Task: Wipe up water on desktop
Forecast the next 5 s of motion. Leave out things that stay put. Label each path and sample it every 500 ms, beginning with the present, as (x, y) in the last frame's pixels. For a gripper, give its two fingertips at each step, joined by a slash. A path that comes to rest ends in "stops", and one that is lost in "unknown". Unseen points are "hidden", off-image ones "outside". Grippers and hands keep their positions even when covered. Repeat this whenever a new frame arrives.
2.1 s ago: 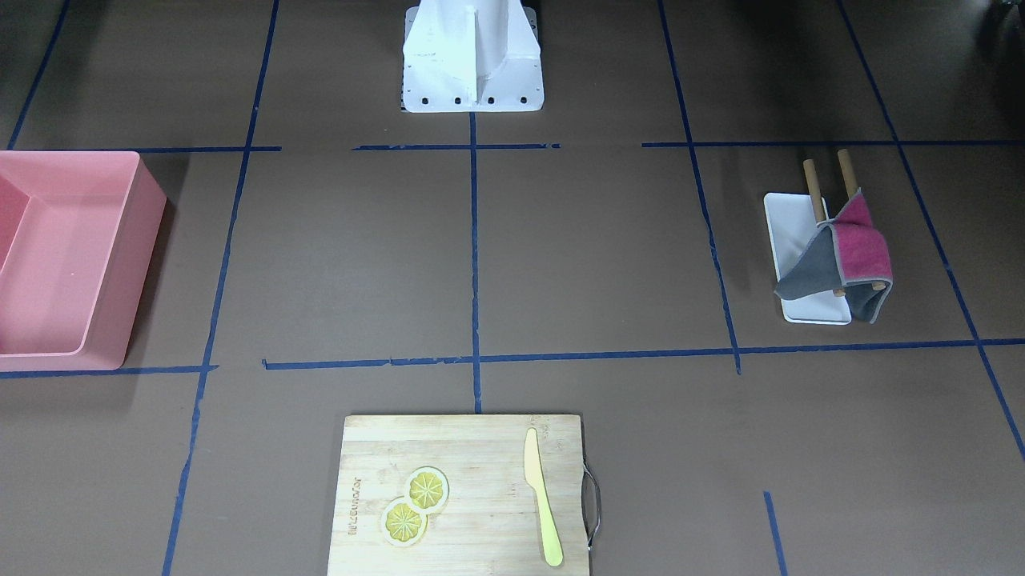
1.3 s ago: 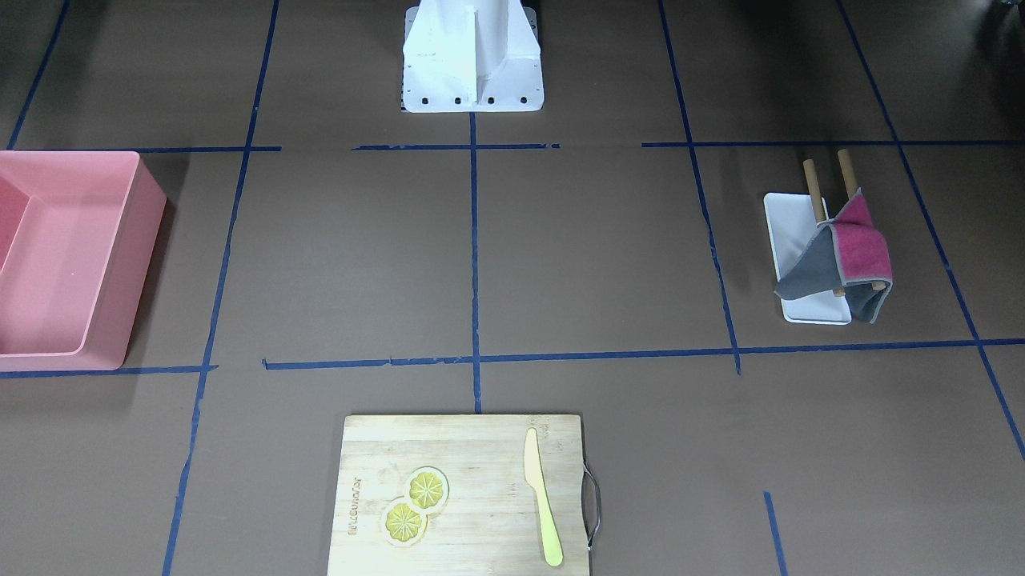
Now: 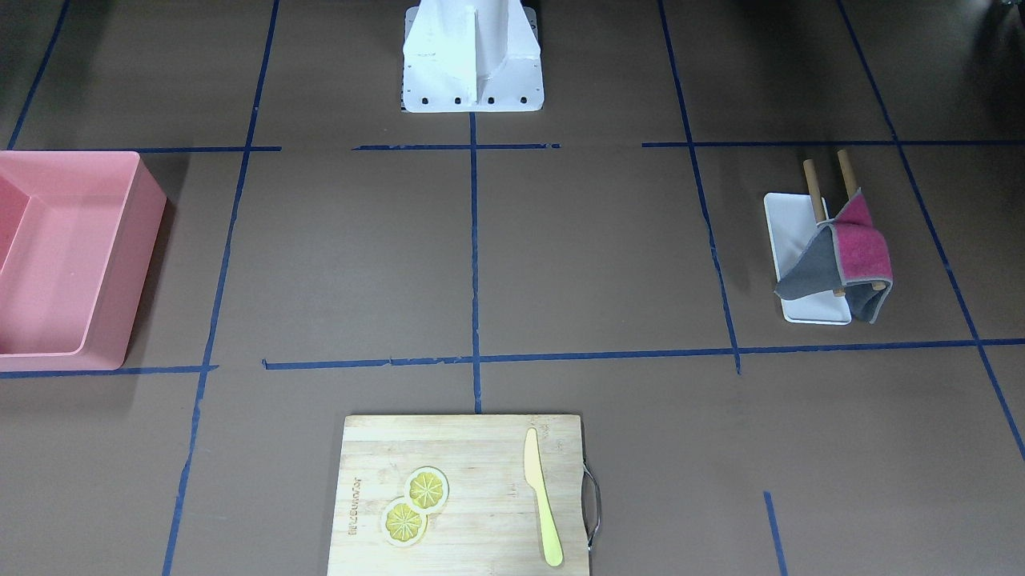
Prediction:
robot's left gripper: outside (1020, 236)/(972, 232) (946, 229)/(907, 223) (914, 234)/(875, 226) (908, 253)/(870, 246) (902, 255)/(870, 250) (894, 255)/(866, 251) (884, 254)/(863, 251) stops

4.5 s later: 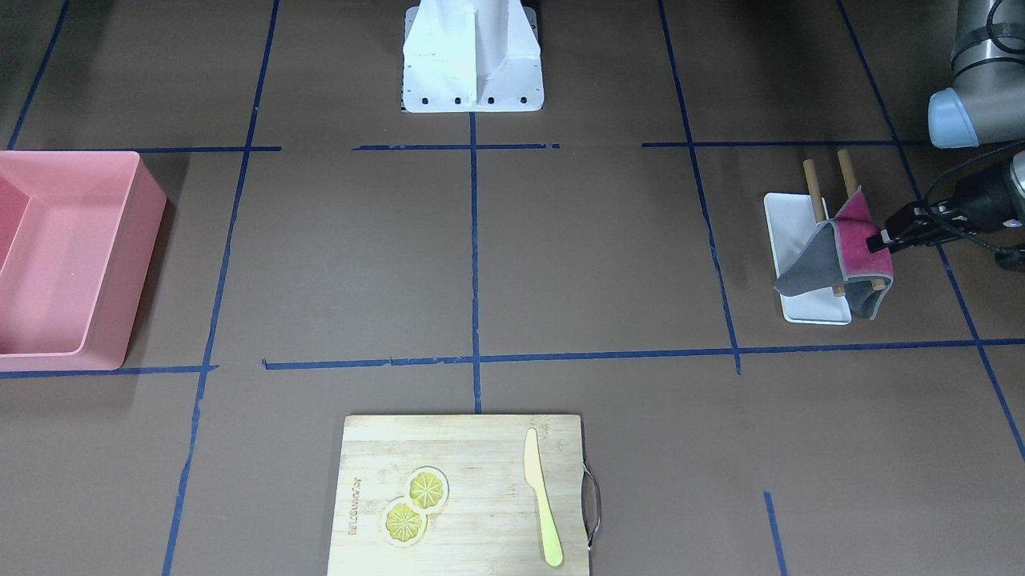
pink and grey cloth: (842, 258) (843, 255) (844, 252) (838, 244) (829, 236) (821, 227) (748, 233) (645, 246) (550, 257) (521, 243) (509, 224)
robot's left gripper: (880, 249)/(867, 247) (879, 248)/(869, 246) (878, 244)/(874, 243) (906, 232)/(905, 232) (930, 211)/(929, 211) (887, 205)/(886, 205) (775, 235)/(774, 235) (677, 248)/(676, 248) (566, 243)/(565, 244) (535, 235)/(533, 236) (522, 215)/(521, 216)
robot's right gripper: outside outside outside outside outside outside (14, 254)/outside (196, 267)/(123, 305) (416, 198)/(359, 237) (502, 141)/(451, 180) (504, 141)/(453, 180)

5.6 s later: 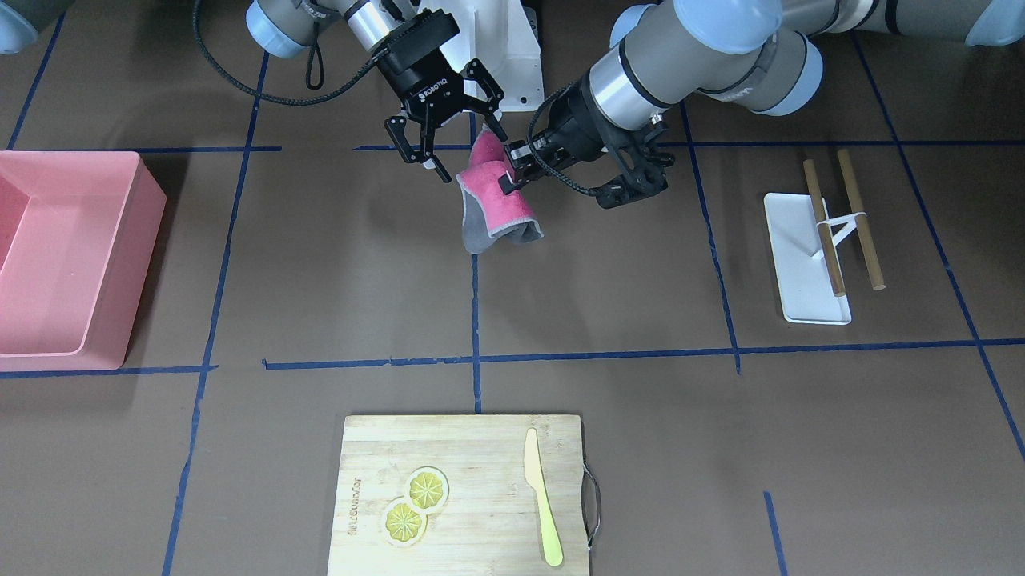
pink and grey cloth: (495, 197) (491, 189) (487, 182) (487, 179) (489, 183) (485, 182) (479, 179) (477, 181) (431, 169) (382, 163) (326, 168)
robot's left gripper: (505, 188)/(504, 189) (497, 164)/(495, 164) (497, 160)/(496, 160) (500, 167)/(498, 167) (501, 169)/(499, 169) (500, 169)/(499, 169) (514, 167)/(487, 170) (542, 165)/(490, 170) (634, 185)/(587, 190) (736, 200)/(694, 199) (826, 213)/(774, 206)
robot's right gripper: (503, 143)/(452, 181) (503, 143)/(454, 180) (501, 145)/(453, 181) (500, 146)/(456, 180) (497, 154)/(467, 176) (486, 164)/(483, 165) (486, 157)/(484, 159) (483, 157)/(481, 159) (449, 142)/(447, 143) (395, 138)/(392, 139) (325, 137)/(322, 138)

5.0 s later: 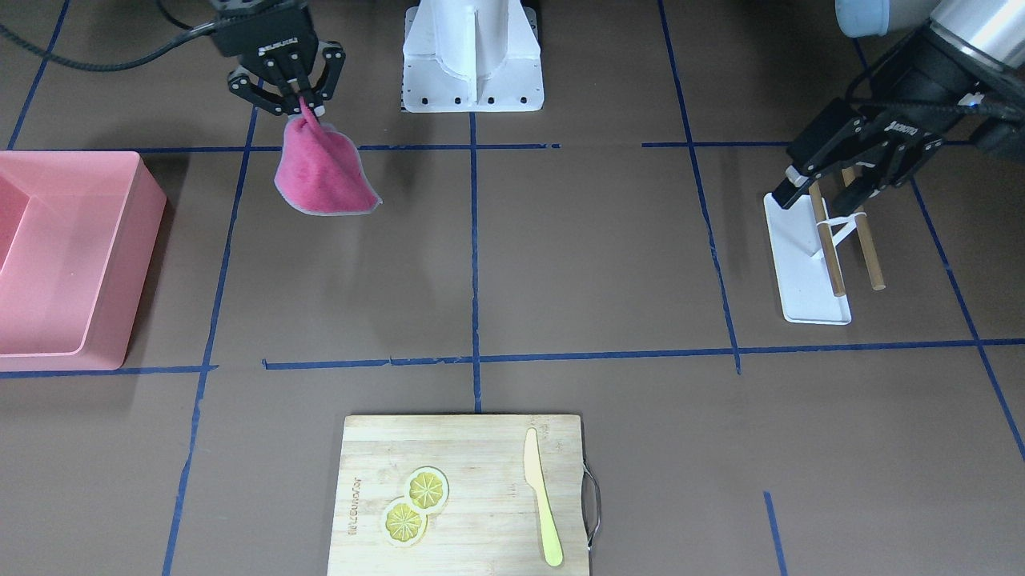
pink and grey cloth: (322, 168) (329, 182) (336, 196) (344, 210) (304, 248) (295, 263) (295, 272) (338, 249) (384, 212) (383, 214) (352, 243)
robot's left gripper: (834, 211)/(779, 204) (902, 178)/(833, 176) (932, 161)/(862, 159) (936, 158)/(866, 156) (935, 158)/(865, 157) (933, 159)/(863, 158) (933, 162)/(864, 161) (935, 169)/(866, 169) stops
robot's right gripper: (321, 136)/(318, 137) (311, 136)/(308, 137) (329, 145)/(327, 146) (322, 195)/(320, 196) (275, 245)/(273, 245) (225, 284)/(222, 283) (258, 277)/(256, 277) (324, 247)/(322, 247) (375, 196)/(372, 195) (383, 180)/(381, 179) (344, 229)/(342, 228)

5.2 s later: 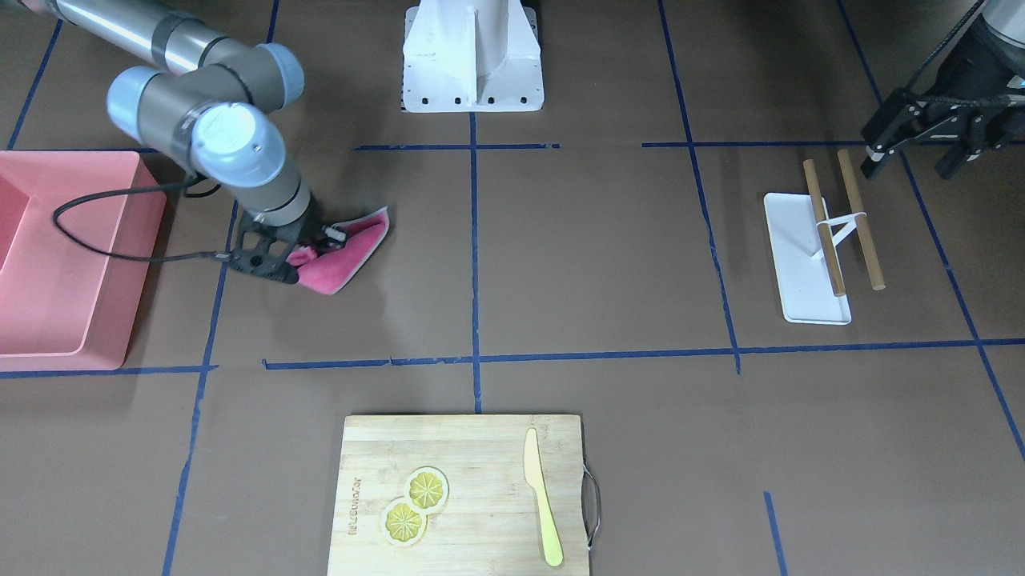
pink and grey cloth: (341, 253) (293, 261) (245, 268) (158, 255) (58, 235) (21, 242) (43, 275) stops
robot's left gripper: (938, 174)/(868, 175) (937, 173)/(867, 173) (939, 172)/(869, 173) (956, 172)/(885, 172) outside/(976, 179) outside outside outside stops
robot's right gripper: (321, 252)/(319, 251) (268, 289)/(266, 288) (239, 255)/(236, 255) (107, 187)/(104, 187) outside outside outside outside outside outside outside

